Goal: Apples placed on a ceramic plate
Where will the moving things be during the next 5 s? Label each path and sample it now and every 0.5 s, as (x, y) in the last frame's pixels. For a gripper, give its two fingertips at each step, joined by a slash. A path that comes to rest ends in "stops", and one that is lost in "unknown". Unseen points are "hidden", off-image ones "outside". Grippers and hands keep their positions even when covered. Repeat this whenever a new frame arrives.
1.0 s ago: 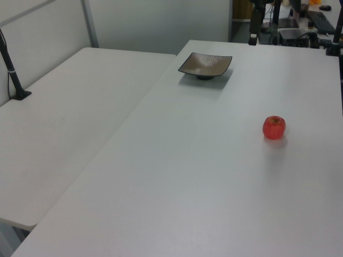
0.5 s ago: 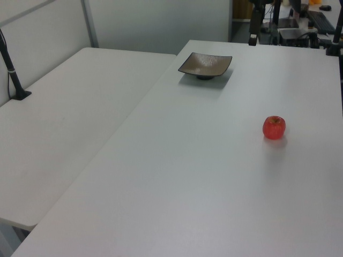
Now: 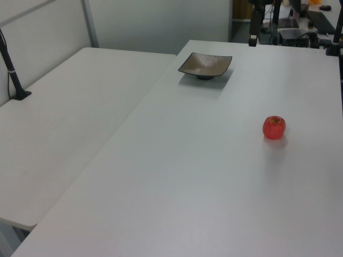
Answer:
red apple: (274, 127) (274, 127) (274, 127) (274, 127) (274, 127) (274, 127) (274, 128) (272, 126) (262, 90) (255, 52) (238, 44)
gripper: (256, 37)/(252, 46) (256, 48)/(259, 58) (264, 73)/(268, 84) (270, 93)/(275, 106) (272, 108)/(278, 122) (275, 119)/(283, 134) (272, 124)/(280, 139) (271, 126)/(278, 138) (263, 91)/(267, 103) (259, 49)/(259, 59) (241, 45)/(239, 54)

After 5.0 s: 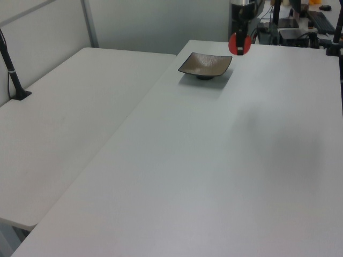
red apple: (240, 44) (224, 47) (214, 57) (211, 62) (210, 63) (212, 65) stops
gripper: (243, 47)/(241, 55) (226, 46)/(222, 54) (217, 59)/(210, 67) (215, 62)/(208, 71) (213, 59)/(205, 69) (214, 57)/(205, 69) (212, 45)/(203, 56) (227, 23)/(216, 34) (262, 14)/(254, 23) (270, 30)/(264, 39) (256, 33)/(252, 42)

